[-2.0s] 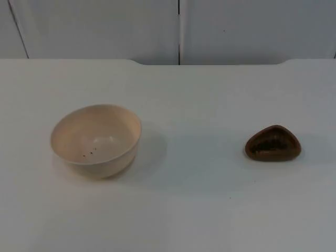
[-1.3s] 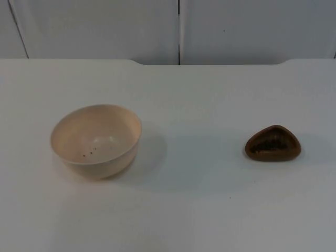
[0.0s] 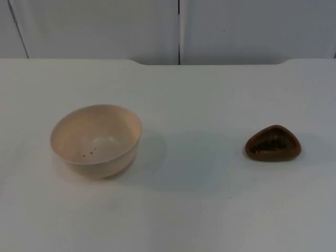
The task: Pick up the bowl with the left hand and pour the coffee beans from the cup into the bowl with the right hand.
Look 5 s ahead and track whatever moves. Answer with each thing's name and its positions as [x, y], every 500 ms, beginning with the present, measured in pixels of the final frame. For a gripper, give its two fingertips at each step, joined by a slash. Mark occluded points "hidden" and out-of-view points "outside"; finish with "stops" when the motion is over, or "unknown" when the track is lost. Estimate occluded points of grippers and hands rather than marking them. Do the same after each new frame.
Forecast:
pale pink bowl: [96, 141] [96, 141] [96, 141] [96, 141] [96, 141] [96, 141] [96, 141] [96, 141] [101, 140] [113, 139] [125, 139]
robot's left gripper: outside outside outside/[9, 44] outside/[30, 84] outside/[47, 102] [24, 145]/[71, 116] [35, 177]/[78, 145] [51, 173]/[77, 151] [61, 161]/[64, 159] [68, 162]/[68, 162] [78, 139]/[79, 139]

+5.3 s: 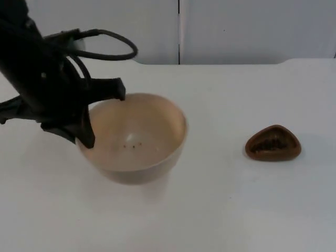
pale pink bowl: [133, 138] [166, 146] [162, 150] [156, 151] [151, 151] [151, 151] [152, 151] stops
robot's left gripper: [90, 145]/[91, 145] [122, 148]/[122, 148] [114, 154]/[114, 154] [104, 154]/[104, 154] [102, 154]/[103, 154] [103, 154]/[103, 154] [103, 154]/[104, 154] stops
robot's right gripper: outside outside outside outside outside outside outside outside outside [315, 69]/outside [300, 102]/outside

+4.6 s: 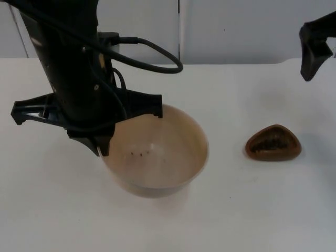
pale pink bowl: [153, 150] [153, 149] [154, 149] [154, 148] [154, 148] [154, 148] [154, 148] [154, 148] [156, 148] [158, 147] [161, 146]
brown triangular cup: [274, 144] [274, 144] [274, 144] [275, 143] [278, 141] [282, 140] [287, 135] [313, 82] [293, 81] [272, 81] [256, 72]
coffee beans: [270, 145] [270, 145] [270, 145] [271, 144] [275, 142] [279, 140] [284, 135] [310, 81] [289, 82] [267, 83] [251, 76]
robot's left gripper: [105, 153]/[106, 153] [105, 153]/[106, 153] [105, 152]/[106, 152] [106, 152]/[107, 152] [106, 152]/[107, 152] [106, 152]/[107, 152] [106, 152]/[107, 152] [106, 152]/[107, 152] [107, 152]/[108, 152] [107, 151]/[108, 151] [117, 153]/[118, 153]
robot's right gripper: [312, 76]/outside [298, 106]/outside [289, 130]/[325, 123] [285, 142]/[314, 135] [293, 139]/[304, 136] [297, 138]/[301, 137] [303, 131]/[307, 130] [334, 81]/outside outside [313, 74]/[317, 72] [261, 63]/[265, 61]

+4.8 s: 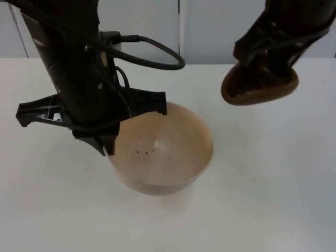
pale pink bowl: [159, 147] [165, 145] [172, 143] [177, 141] stops
brown triangular cup: [260, 81] [251, 59] [242, 37] [234, 19] [226, 12] [219, 6] [210, 1] [198, 1] [193, 1] [190, 1] hidden
coffee beans: [255, 84] [245, 65] [235, 46] [226, 29] [220, 19] [214, 10] [207, 13] [193, 74] [173, 160] stops
robot's left gripper: [111, 152]/[111, 152] [124, 154]/[125, 154] [126, 154]/[127, 154] [128, 153]/[128, 152] stops
robot's right gripper: [273, 68]/[278, 66] [247, 48]/[251, 44] [236, 9]/[239, 3] outside outside outside outside outside outside outside outside

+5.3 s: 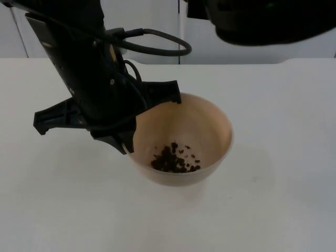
pale pink bowl: [178, 139] [178, 139] [179, 139] [179, 138] [170, 137] [156, 134] [147, 133] [142, 141] [140, 156] [138, 170] [136, 176]
brown triangular cup: hidden [194, 3] [243, 3] [265, 23] [289, 54] [306, 68] [312, 78] [313, 101] [309, 131] [305, 162] [304, 174]
coffee beans: [173, 161] [173, 161] [173, 161] [173, 161] [164, 160] [150, 157] [144, 156] [140, 163] [139, 177] [138, 190] [137, 196]
robot's left gripper: [130, 151]/[130, 151] [130, 151]/[130, 151] [130, 151]/[131, 151] [130, 150]/[131, 150] [122, 145]/[122, 145] [113, 138]/[114, 138] [99, 137]/[100, 137] [96, 167]/[97, 167] [95, 182]/[96, 182] stops
robot's right gripper: outside outside outside outside [302, 49]/[307, 45] outside outside [332, 106]/outside [324, 146]/[328, 145] [318, 166]/[322, 165] [318, 170]/[322, 169]

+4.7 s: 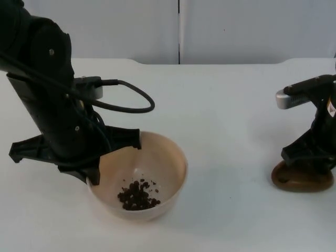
robot's left gripper: [95, 182]/[96, 181] [94, 180]/[95, 180] [77, 181]/[110, 179] [75, 170]/[115, 167] [65, 87]/[109, 81] outside outside outside outside outside outside
robot's right gripper: [318, 171]/[322, 169] [318, 170]/[322, 169] [308, 175]/[331, 167] [308, 149]/outside [334, 76]/outside outside outside outside outside outside outside

